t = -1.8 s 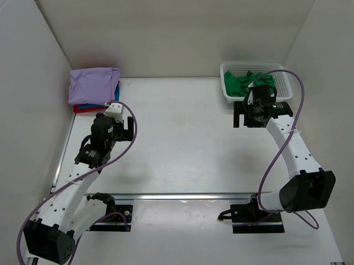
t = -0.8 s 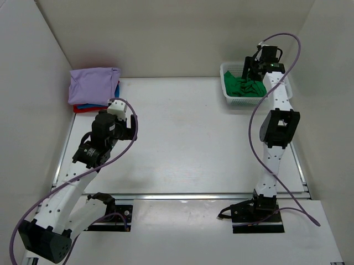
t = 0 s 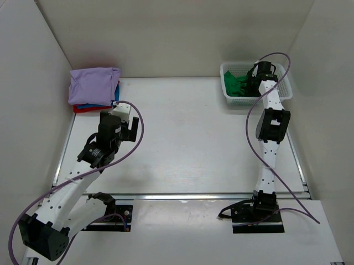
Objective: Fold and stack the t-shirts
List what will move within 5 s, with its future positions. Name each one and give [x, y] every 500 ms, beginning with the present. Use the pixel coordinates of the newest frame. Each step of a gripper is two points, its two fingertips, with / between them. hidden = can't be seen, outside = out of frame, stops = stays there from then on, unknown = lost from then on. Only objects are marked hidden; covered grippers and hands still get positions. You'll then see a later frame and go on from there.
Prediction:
green t-shirt: [249, 85] [248, 85] [246, 73] [240, 56] [228, 127] [195, 147] [195, 147] [195, 147] [193, 148] [188, 148] [182, 149]
robot's left gripper: [113, 122]/[133, 127] [112, 124]/[132, 128] [113, 123]/[133, 128] [106, 116]/[128, 119] [95, 115]/[119, 117] [115, 124]/[134, 127] [146, 149]/[159, 151] [157, 151]/[171, 151] [170, 147]/[170, 147] [158, 150]/[158, 150] [154, 150]/[154, 150]
robot's right gripper: [246, 94]/[250, 95] [247, 85]/[248, 86] [244, 67]/[245, 67] [261, 9]/[263, 9] [205, 64]/[206, 64] [175, 120]/[183, 116] [212, 119]/[226, 117] [227, 132]/[242, 132] [228, 141]/[245, 142] [225, 135]/[236, 136] [220, 133]/[229, 133]

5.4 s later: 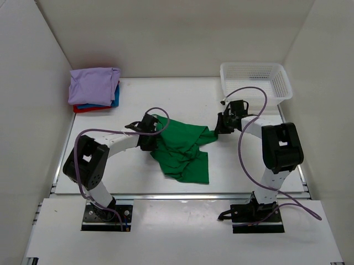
green t-shirt: [180, 149] [176, 141] [175, 123] [165, 109] [159, 116] [167, 127] [182, 128] [182, 128] [182, 127] [169, 122] [157, 127]
robot's left gripper: [153, 150]/[154, 150] [141, 139]/[141, 139] [101, 93]/[101, 93] [71, 72]/[71, 72] [77, 41]/[77, 41] [132, 94]/[145, 95] [131, 149]/[146, 150] [139, 168]/[153, 166] [149, 170]/[149, 170] [99, 105]/[99, 105] [63, 59]/[63, 59]
robot's right gripper: [215, 132]/[216, 132] [229, 122]/[230, 122] [270, 88]/[271, 88] [293, 72]/[295, 72] [267, 92]/[269, 92] [236, 141]/[238, 141] [232, 144]/[234, 144] [230, 145]/[232, 145] [231, 145]/[232, 145] [245, 112]/[246, 112] [252, 103]/[254, 103]

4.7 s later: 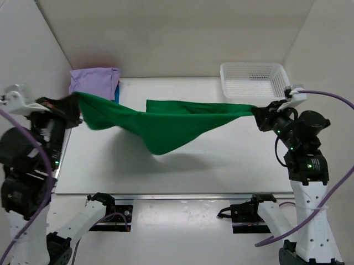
green t-shirt: [163, 120] [155, 129] [148, 128] [146, 107] [143, 94] [150, 107] [150, 81] [147, 57] [162, 113] [171, 145] [173, 149]
robot's left gripper: [76, 90]/[76, 90] [76, 55]/[76, 55] [109, 48]/[109, 48] [84, 22]/[84, 22] [75, 34]/[75, 34] [71, 35]/[71, 35] [91, 27]/[91, 27] outside [123, 143]/[123, 143] [118, 170]/[118, 170] [123, 149]/[123, 149]
robot's right gripper: [253, 107]/[254, 107] [249, 100]/[250, 100] [224, 77]/[226, 77] [240, 53]/[242, 53] [244, 71]/[245, 70] [253, 58]/[254, 58] [225, 36]/[226, 36] [235, 23]/[237, 22] [222, 128]/[223, 128] [229, 166]/[230, 166] [235, 166]/[236, 166]

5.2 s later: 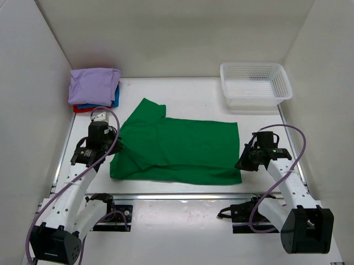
robot's left gripper: [121, 144]/[121, 144] [123, 142]/[123, 142] [127, 138]/[127, 138] [121, 131]/[130, 128] [129, 95]/[137, 93] [140, 91]/[149, 90] [139, 101]/[147, 100] [144, 101]/[144, 101] [145, 102]/[145, 102] [142, 102]/[142, 102] [135, 96]/[135, 96]
robot's right gripper: [236, 166]/[237, 167] [237, 167]/[238, 168] [237, 163]/[238, 164] [237, 156]/[246, 160] [233, 135]/[243, 139] [233, 133]/[242, 137] [233, 133]/[242, 137] [230, 129]/[241, 133] [232, 122]/[242, 127] [234, 123]/[235, 123] [235, 122]/[236, 122]

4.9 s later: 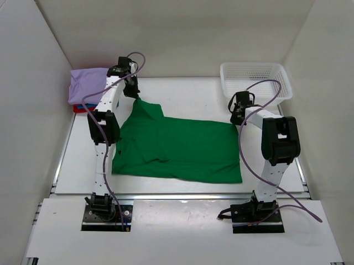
green t-shirt: [173, 146] [174, 149] [176, 153] [176, 156] [176, 158] [176, 159] [176, 159] [176, 160] [176, 159] [177, 157] [186, 147]
robot's left gripper: [137, 98]/[137, 98] [130, 115]/[130, 115] [123, 127]/[123, 127] [120, 140]/[120, 140] [118, 151]/[118, 151] [117, 156]/[117, 156] [122, 160]/[122, 160] [116, 166]/[121, 165] [128, 164]/[131, 163] [131, 156]/[134, 156] [152, 125]/[154, 125]
robot's right gripper: [235, 122]/[236, 123] [234, 123]/[235, 123] [234, 130]/[235, 130] [237, 134]/[238, 134] [234, 146]/[235, 147] [235, 152]/[236, 153] [235, 153]/[237, 154] [231, 151]/[241, 152] [220, 151]/[225, 152] [219, 159]/[227, 159] [210, 164]/[219, 165]

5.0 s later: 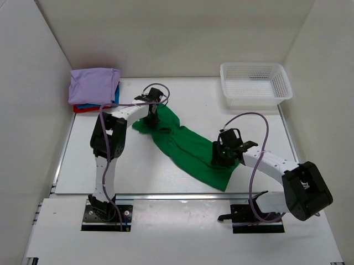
green t-shirt: [186, 147] [183, 140] [176, 139] [176, 140] [176, 140] [176, 140] [176, 140] [176, 140] [176, 141] [176, 139] [176, 135]
robot's left gripper: [150, 127]/[153, 127] [162, 106]/[165, 106] [162, 101]/[165, 100] [153, 87]/[157, 85] [158, 125]/[160, 125] [152, 179]/[158, 178] [160, 185]/[166, 185] [158, 185]/[165, 185] [165, 192]/[165, 192] [159, 195]/[159, 195] [158, 179]/[158, 179]
robot's right gripper: [212, 163]/[221, 164] [188, 173]/[198, 173] [169, 181]/[178, 179] [171, 181]/[184, 176] [187, 162]/[200, 158] [206, 182]/[218, 180] [201, 184]/[212, 183] [198, 184]/[207, 183] [199, 185]/[201, 185] [200, 189]/[202, 189] [199, 179]/[201, 179]

